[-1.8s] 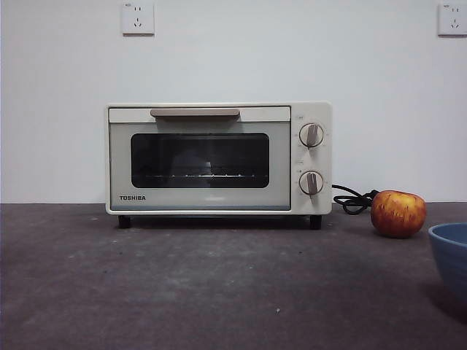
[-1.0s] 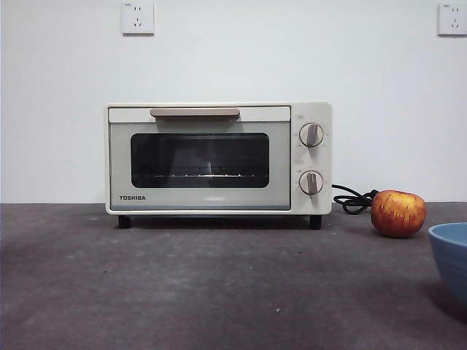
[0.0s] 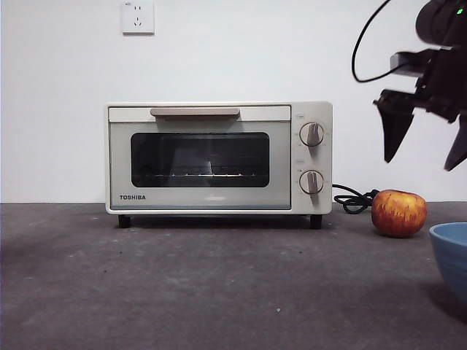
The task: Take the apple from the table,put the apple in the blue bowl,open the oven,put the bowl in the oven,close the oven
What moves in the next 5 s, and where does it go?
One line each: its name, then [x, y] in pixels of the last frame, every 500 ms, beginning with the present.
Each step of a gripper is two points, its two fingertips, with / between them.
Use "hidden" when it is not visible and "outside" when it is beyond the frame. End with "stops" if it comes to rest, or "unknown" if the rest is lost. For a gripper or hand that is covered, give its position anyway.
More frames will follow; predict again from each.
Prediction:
red and yellow apple: [398, 214] [399, 213] [407, 204] [423, 162] [466, 28] hidden [466, 201] hidden hidden hidden hidden
oven door with glass window: [200, 158] [200, 158] [200, 158] [200, 158] [200, 158] [200, 158] [200, 158] [200, 158] [199, 158] [196, 160] [188, 181]
left gripper: outside outside outside outside [60, 37]/[63, 32] [174, 62]/[177, 57] [183, 87]/[186, 83] [187, 104]/[191, 102] [188, 110]/[191, 107] [190, 120]/[194, 117] [183, 179]/[188, 177]
right gripper: [387, 162]/[447, 170] [372, 203]/[427, 208] [379, 198]/[433, 202] [396, 158]/[444, 162] [442, 19]/[466, 26] outside [466, 197]/[466, 203] [466, 217]/[466, 223] [465, 222]/[466, 231] [448, 158]/[466, 167] outside

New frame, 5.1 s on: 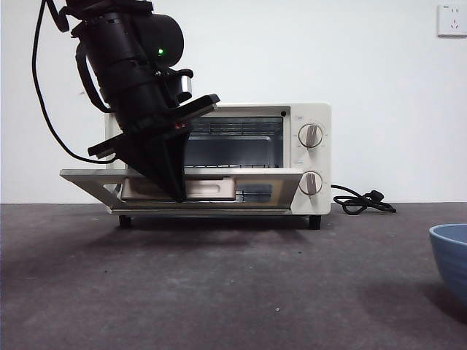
red and yellow apple: hidden hidden hidden hidden hidden hidden hidden [333, 131] [243, 122] [241, 142] [246, 151]
blue bowl: [464, 261] [464, 261] [464, 261] [464, 261] [464, 261] [466, 256] [435, 224] [328, 143] [236, 129] [235, 149] [240, 158]
oven door with glass window: [185, 189] [182, 218] stops
left gripper: [180, 202]/[185, 200] [182, 240]/[188, 237] [185, 162]/[191, 159] outside outside outside outside outside outside outside outside
right gripper: outside outside outside outside outside outside outside [380, 127]/[386, 127] [273, 127]/[277, 128] [270, 146]/[273, 147] [272, 152]/[278, 155]

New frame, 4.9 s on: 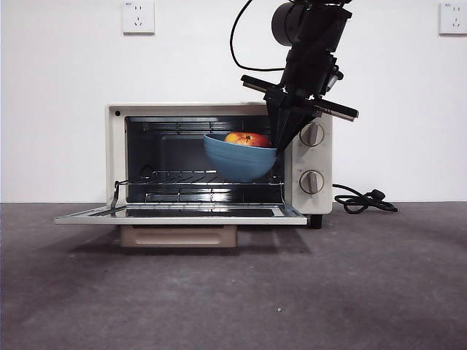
red and yellow apple: [247, 150] [238, 154] stops
left gripper: outside outside outside outside outside [32, 62]/[41, 58] [29, 114]/[36, 109] [22, 178]/[28, 173] [22, 212]/[27, 207] [36, 230]/[41, 226] [60, 239]/[65, 234]
right gripper: [274, 153]/[277, 155] [259, 148]/[281, 158] [262, 145]/[285, 155] [264, 129]/[289, 138] [278, 79]/[301, 86] outside outside outside outside outside outside

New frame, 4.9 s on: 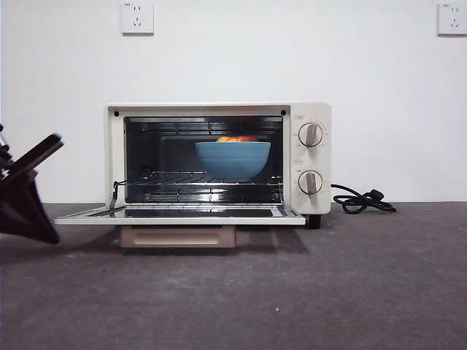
blue bowl: [233, 160] [235, 155] [235, 150] [235, 153] stops
oven door with glass window: [182, 219] [186, 203] [193, 174] [199, 159] stops
left gripper: [55, 244]/[59, 240] [74, 224]/[78, 220] [104, 173]/[108, 170] [121, 138]/[124, 134] [110, 124]/[114, 119] [94, 79]/[99, 74] outside outside outside outside outside

